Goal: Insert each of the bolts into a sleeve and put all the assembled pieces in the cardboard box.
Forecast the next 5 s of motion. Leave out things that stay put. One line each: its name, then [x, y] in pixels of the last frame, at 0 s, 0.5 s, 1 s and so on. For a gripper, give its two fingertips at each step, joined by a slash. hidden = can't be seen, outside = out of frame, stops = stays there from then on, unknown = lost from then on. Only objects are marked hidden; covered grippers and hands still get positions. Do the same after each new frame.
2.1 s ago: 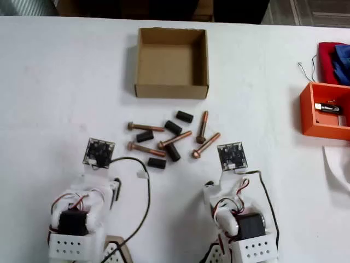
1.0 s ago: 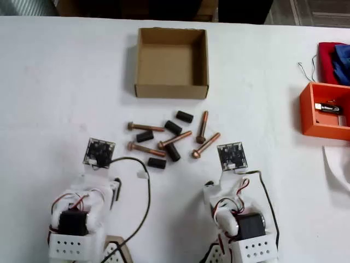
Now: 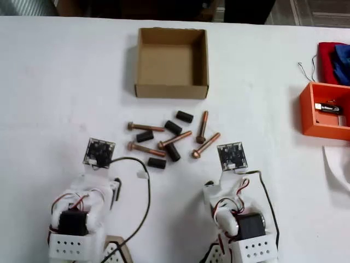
left gripper: [102, 180]/[117, 181] [102, 180]/[117, 181] [102, 180]/[117, 181] [102, 180]/[117, 181] [102, 180]/[117, 181] [102, 180]/[117, 181] [102, 180]/[117, 181] [102, 180]/[117, 181] [102, 180]/[117, 181] [102, 180]/[117, 181] [70, 147]/[87, 145]
right gripper: [209, 183]/[221, 181] [217, 158]/[227, 157] [231, 130]/[244, 128] [209, 120]/[223, 116] [182, 131]/[195, 125] [167, 146]/[180, 139] [166, 153]/[178, 146] [168, 154]/[179, 147] [170, 153]/[180, 147] [168, 153]/[178, 147] [194, 128]/[204, 124]

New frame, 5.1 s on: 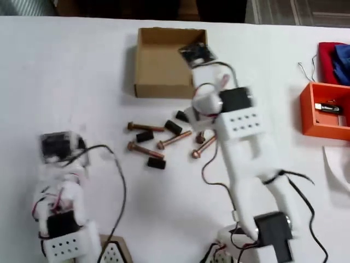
copper bolt: [145, 151] [145, 151] [145, 151] [145, 151] [145, 151] [145, 151] [129, 153] [109, 155] [88, 157] [81, 151] [77, 148]
black sleeve: [156, 163] [156, 163] [156, 163] [156, 163] [156, 163] [156, 163] [144, 181] [128, 204] [112, 227] stops
left gripper: [62, 139]/[79, 136] [39, 115]/[57, 110] [74, 114]/[92, 110] [119, 152]/[138, 145] [125, 153]/[143, 145] [131, 153]/[147, 146] [116, 152]/[132, 147] [97, 151]/[113, 148] [78, 149]/[93, 148] [72, 142]/[89, 142] [69, 139]/[86, 140]
right gripper: [200, 122]/[211, 118] [238, 121]/[250, 119] [251, 125]/[263, 124] [259, 125]/[271, 124] stops

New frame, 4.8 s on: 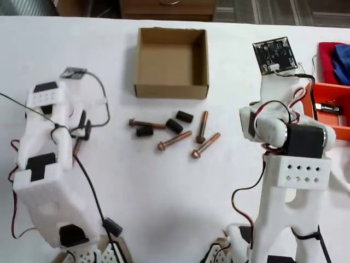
black sleeve: hidden hidden hidden hidden hidden hidden hidden [218, 100] [215, 105] stops
copper bolt: [77, 147] [77, 148] [77, 148] [78, 148] [78, 147] [91, 132] [111, 105] [131, 79] [156, 58] [131, 67] [141, 63]
left gripper: [69, 138]/[86, 138] [69, 141]/[86, 143] [70, 142]/[86, 145] [73, 142]/[86, 145] [76, 142]/[85, 144] [88, 125]/[97, 127] [107, 98]/[116, 100] [125, 71]/[136, 72] [148, 46]/[159, 46] [118, 52]/[132, 51] [126, 51]/[141, 51]
right gripper: [259, 125]/[271, 124] [259, 125]/[271, 124] [259, 125]/[271, 124] [258, 125]/[270, 125] [258, 125]/[270, 125] [248, 119]/[261, 119] [232, 109]/[245, 108] [216, 99]/[230, 98] [207, 100]/[222, 98] stops

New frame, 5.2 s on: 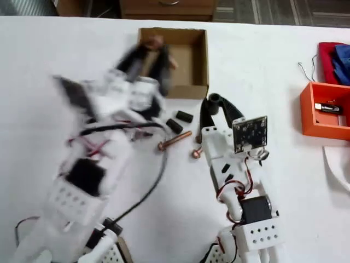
copper bolt: [163, 53] [189, 67] [210, 78] [211, 78] [214, 81] [215, 90] [214, 97] [214, 103] [216, 108] [216, 108] [217, 104]
left gripper: [149, 43]/[165, 45] [180, 57]/[194, 60] [205, 68]/[217, 72] [205, 68]/[219, 72] [209, 71]/[222, 76] [209, 80]/[222, 85] [209, 86]/[221, 93] [209, 91]/[222, 98] [211, 89]/[228, 99] [198, 73]/[214, 81] [132, 34]/[138, 37]
right gripper: [206, 99]/[220, 98] [204, 103]/[217, 101] [202, 106]/[215, 104] [205, 105]/[218, 102] [207, 105]/[220, 103] [209, 103]/[222, 100] [209, 102]/[223, 100] [208, 102]/[222, 100] [209, 102]/[223, 100] [209, 102]/[224, 100] [209, 98]/[225, 97]

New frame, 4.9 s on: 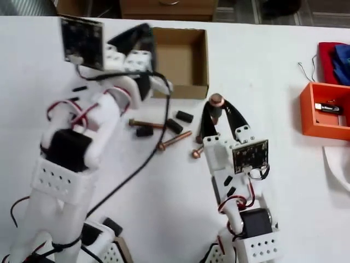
black sleeve: [216, 108] [219, 90] hidden hidden [200, 59] [199, 62] hidden hidden hidden hidden hidden
copper bolt: [216, 108] [220, 88] [211, 74] [203, 59] [201, 58] [199, 63] [195, 66] [189, 67] [187, 69] [186, 70] hidden
left gripper: [145, 24]/[151, 27] [77, 72]/[84, 73] [71, 106]/[80, 107] [66, 140]/[75, 140] [68, 152]/[78, 152] [71, 157]/[81, 157] stops
right gripper: [208, 102]/[224, 100] [212, 83]/[229, 82] [204, 72]/[219, 70] [197, 61]/[210, 59] [196, 59]/[208, 57] [193, 63]/[205, 61] [189, 66]/[201, 64] [184, 68]/[195, 66] [182, 69]/[193, 67] [181, 71]/[192, 69] [181, 73]/[192, 71]

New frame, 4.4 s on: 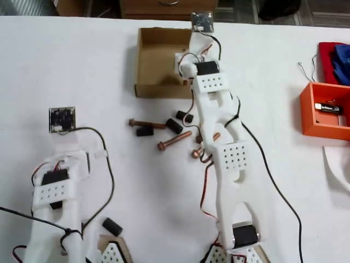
right gripper: [181, 71]/[192, 68] [181, 73]/[192, 70] [181, 74]/[192, 72] [180, 77]/[192, 75] [180, 75]/[194, 73] [187, 73]/[201, 71] [202, 74]/[216, 73] [211, 76]/[225, 75] [191, 84]/[205, 81] [172, 91]/[186, 87] [164, 106]/[178, 101]

